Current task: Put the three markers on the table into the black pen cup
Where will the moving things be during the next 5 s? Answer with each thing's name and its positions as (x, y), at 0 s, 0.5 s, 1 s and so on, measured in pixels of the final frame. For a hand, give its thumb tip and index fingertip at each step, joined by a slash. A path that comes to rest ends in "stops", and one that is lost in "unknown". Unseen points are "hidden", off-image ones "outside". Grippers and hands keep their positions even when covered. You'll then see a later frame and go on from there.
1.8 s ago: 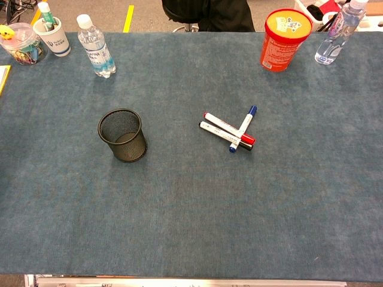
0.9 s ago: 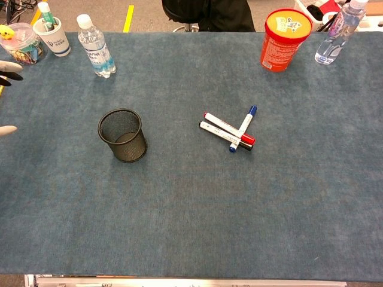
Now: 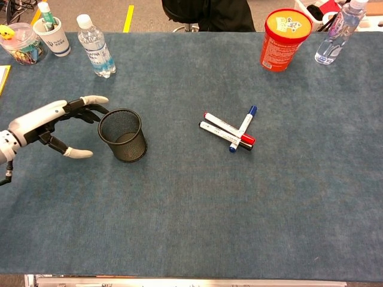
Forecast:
black mesh pen cup: (124, 136) (124, 136) (126, 137) (130, 132) (126, 125) (128, 120) (125, 119) (121, 117) (120, 116) (121, 115) (132, 115)
blue-capped marker: (243, 129) (243, 129) (243, 129) (243, 129) (243, 129) (243, 129) (243, 129) (243, 129) (243, 129) (245, 120) (256, 97)
left robot hand: (92, 154)/(108, 100) (115, 155)/(131, 103) (123, 153)/(139, 112) (130, 146)/(133, 105) (126, 143)/(133, 98) (128, 139)/(136, 92) (125, 138)/(133, 89) (121, 136)/(129, 87) (120, 135)/(126, 86) (121, 133)/(127, 85) (132, 133)/(139, 85)
right robot hand: outside outside outside outside (341, 111)/(324, 71) (292, 122)/(279, 97) (266, 121)/(255, 107) (254, 120)/(244, 109) (253, 120)/(245, 112) (256, 112)/(251, 105) (270, 88)/(265, 81)

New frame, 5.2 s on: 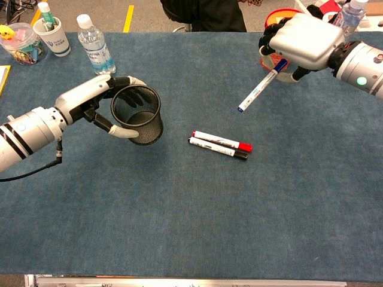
black mesh pen cup: (138, 115) (157, 118) (168, 116) (174, 112) (173, 105) (153, 97) (137, 97) (142, 100) (144, 102) (141, 101) (139, 101)
blue-capped marker: (263, 85) (241, 63) (211, 56) (188, 74) (174, 92) (155, 89) (143, 89) (148, 92) (150, 94) (147, 94) (144, 92)
left robot hand: (138, 134)/(146, 86) (156, 136)/(165, 91) (167, 134)/(176, 90) (174, 129)/(180, 83) (173, 122)/(179, 77) (152, 114)/(157, 67) (137, 117)/(142, 65) (142, 120)/(147, 67) (143, 122)/(149, 69) (141, 121)/(147, 69) (138, 121)/(144, 68)
right robot hand: (277, 77)/(272, 68) (256, 52)/(252, 44) (225, 41)/(219, 33) (202, 54)/(195, 47) (197, 58)/(145, 26) (242, 73)/(194, 34) (269, 114)/(235, 82) (266, 143)/(236, 115) (253, 151)/(227, 123) (246, 152)/(220, 124) (244, 147)/(221, 118)

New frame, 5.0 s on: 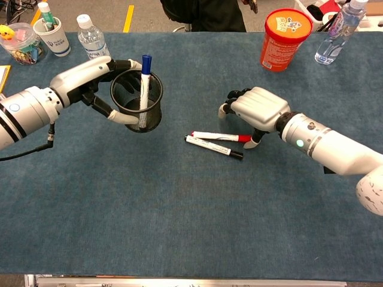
black mesh pen cup: (139, 100) (135, 99) (135, 99) (133, 98) (131, 97) (130, 96) (130, 96) (134, 95) (144, 97) (151, 95) (153, 90)
blue-capped marker: (144, 92) (141, 91) (141, 90) (139, 90) (137, 88) (136, 87) (135, 87) (140, 86) (150, 89) (156, 86) (158, 82)
red-capped marker: (221, 137) (218, 121) (218, 119) (218, 119) (218, 119) (218, 118) (218, 115) (211, 92) (188, 53) (160, 29) (146, 43)
left robot hand: (138, 121)/(144, 68) (135, 119)/(140, 66) (135, 118)/(140, 65) (133, 118)/(138, 65) (131, 117)/(136, 64) (130, 115)/(135, 63) (130, 115)/(135, 62) (134, 115)/(139, 61) (144, 115)/(149, 64) (151, 111)/(155, 62) (153, 105)/(157, 59)
right robot hand: (244, 146)/(221, 117) (235, 127)/(217, 102) (217, 120)/(208, 105) (205, 122)/(200, 112) (202, 124)/(198, 114) (201, 124)/(197, 116) (201, 123)/(198, 114) (197, 96)/(195, 87) (177, 44)/(175, 35) (148, 12)/(146, 5) (134, 36)/(133, 22)

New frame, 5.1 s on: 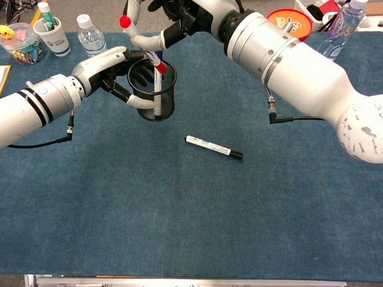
black mesh pen cup: (153, 90) (147, 85) (130, 81) (133, 87) (133, 89) (130, 89) (131, 91) (130, 90) (128, 90) stops
blue-capped marker: (158, 82) (144, 76) (132, 72) (137, 79) (137, 81) (135, 82) (136, 82) (134, 82) (132, 81) stops
red-capped marker: (144, 45) (142, 85) (130, 84) (133, 91) (133, 93) (131, 94) (131, 95) (130, 93) (128, 93) (126, 93) (124, 93)
left robot hand: (154, 105)/(157, 59) (148, 101)/(148, 54) (132, 99)/(135, 50) (134, 105)/(140, 55) (134, 108)/(140, 57) (131, 108)/(137, 58) (132, 109)/(138, 59) (131, 108)/(136, 58) (129, 108)/(134, 58) stops
right robot hand: (132, 39)/(132, 24) (144, 53)/(130, 5) (236, 92)/(227, 63) (231, 135)/(223, 114) (215, 144)/(210, 131) (203, 143)/(198, 127) (199, 150)/(199, 133) (194, 149)/(195, 136) (192, 149)/(194, 138) (192, 151)/(194, 141) (192, 151)/(195, 142)

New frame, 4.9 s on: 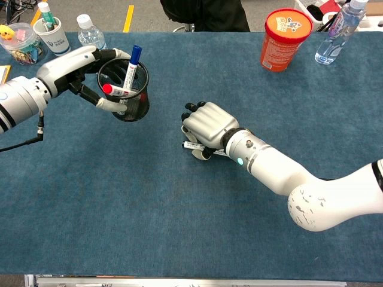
black mesh pen cup: (125, 89) (125, 89) (127, 89) (135, 91) (147, 92) (152, 93) (151, 91) (147, 97) (143, 112) (140, 122) (138, 123)
blue-capped marker: (129, 81) (129, 80) (131, 80) (139, 82) (150, 84) (155, 83) (154, 82) (152, 89) (148, 106) (145, 115) (144, 119)
red-capped marker: (124, 93) (125, 92) (127, 92) (135, 93) (147, 94) (152, 94) (151, 93) (149, 101) (146, 117) (143, 125) (141, 126)
black-capped marker: (212, 150) (212, 143) (210, 119) (194, 75) (154, 41) (125, 43) (136, 77) (144, 98) (143, 116) (141, 124) (137, 126)
left robot hand: (126, 108)/(132, 57) (127, 107)/(132, 57) (129, 107)/(134, 57) (137, 108)/(142, 58) (149, 108)/(153, 59) (153, 109)/(158, 60) (152, 107)/(157, 59) (148, 114)/(155, 67) (143, 128)/(152, 86) (140, 136)/(148, 96) (137, 139)/(151, 92)
right robot hand: (193, 152)/(195, 142) (192, 147)/(195, 138) (193, 123)/(195, 113) (176, 77)/(177, 64) (137, 37)/(139, 22) (106, 31)/(107, 11) (107, 51)/(97, 5) (159, 22)/(150, 1) (228, 42)/(224, 0) (252, 44)/(251, 0) (260, 39)/(262, 0)

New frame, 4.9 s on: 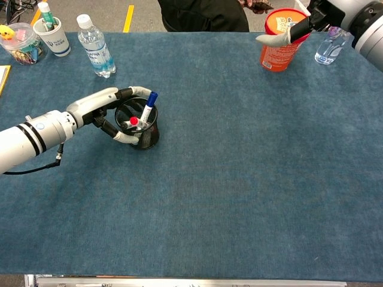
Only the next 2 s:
black-capped marker: (138, 126) (133, 124) stops
left robot hand: (138, 141)/(153, 94) (130, 135)/(147, 80) (86, 106)/(95, 42) (41, 106)/(35, 47) (13, 106)/(0, 51)
right robot hand: (256, 38)/(259, 0) (274, 41)/(278, 0) (320, 67)/(308, 29) (351, 88)/(345, 48) (369, 100)/(368, 60)

